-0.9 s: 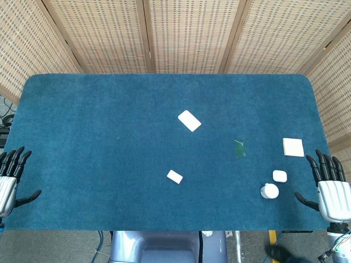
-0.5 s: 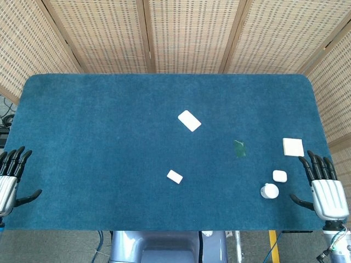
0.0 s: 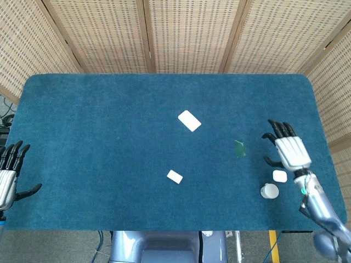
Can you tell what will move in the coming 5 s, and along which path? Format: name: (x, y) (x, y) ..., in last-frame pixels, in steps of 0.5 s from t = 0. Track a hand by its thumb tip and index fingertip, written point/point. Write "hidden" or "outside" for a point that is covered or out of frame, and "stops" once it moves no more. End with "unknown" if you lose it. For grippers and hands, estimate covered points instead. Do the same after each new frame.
right robot hand: (264, 157)/(262, 137) (250, 143)/(248, 131) (242, 139)/(240, 134) (241, 140)/(240, 137) stops

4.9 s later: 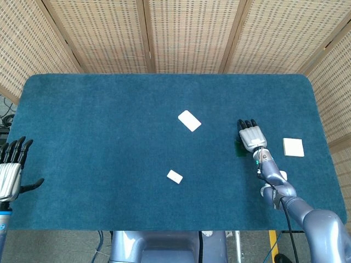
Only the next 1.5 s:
green tape piece: (240, 148) (240, 148) (241, 161) (253, 170)
right robot hand: (240, 141)/(239, 138) (238, 142)/(235, 136) (240, 159)/(238, 151) (266, 174)/(268, 147)

